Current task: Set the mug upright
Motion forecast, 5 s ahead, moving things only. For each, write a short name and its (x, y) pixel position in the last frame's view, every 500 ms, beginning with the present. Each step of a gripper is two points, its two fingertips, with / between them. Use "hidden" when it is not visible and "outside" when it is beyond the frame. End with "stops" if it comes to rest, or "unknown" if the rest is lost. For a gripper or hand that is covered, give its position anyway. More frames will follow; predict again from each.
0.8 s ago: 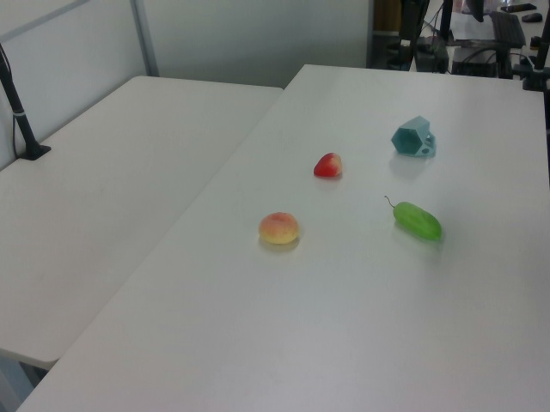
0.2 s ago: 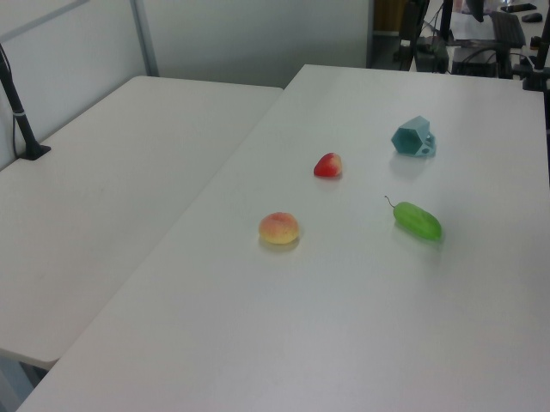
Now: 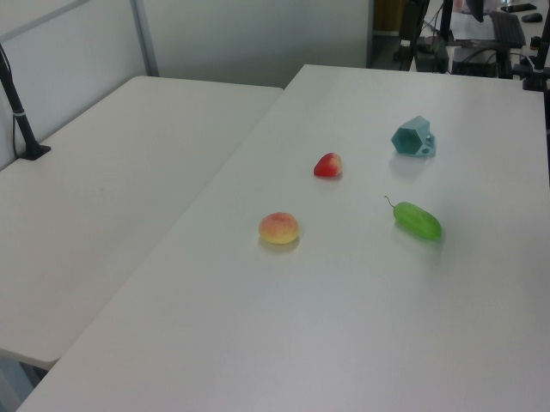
teal hexagonal mug: (413, 137) (413, 137) (413, 137) (413, 137) (413, 137) (413, 137) (413, 137) (414, 133) (416, 127) (422, 132) (421, 157)
gripper: (409, 46)/(401, 58) (409, 47)/(402, 58) (408, 47)/(401, 62) (406, 76)/(397, 98) (410, 102)/(400, 129) (418, 108)/(407, 136) (419, 118)/(413, 140) (418, 119)/(415, 128) (418, 115)/(417, 118) (426, 119)/(425, 122) (420, 151)/(420, 153)

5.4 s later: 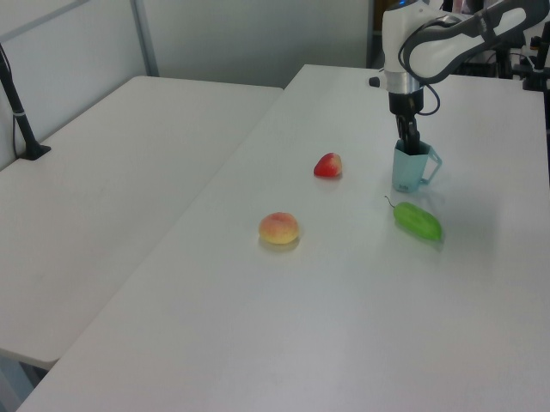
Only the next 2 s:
gripper: (409, 157)/(410, 159) (399, 145)/(404, 156) (389, 75)/(383, 91) (428, 36)/(410, 47) (449, 22)/(434, 34)

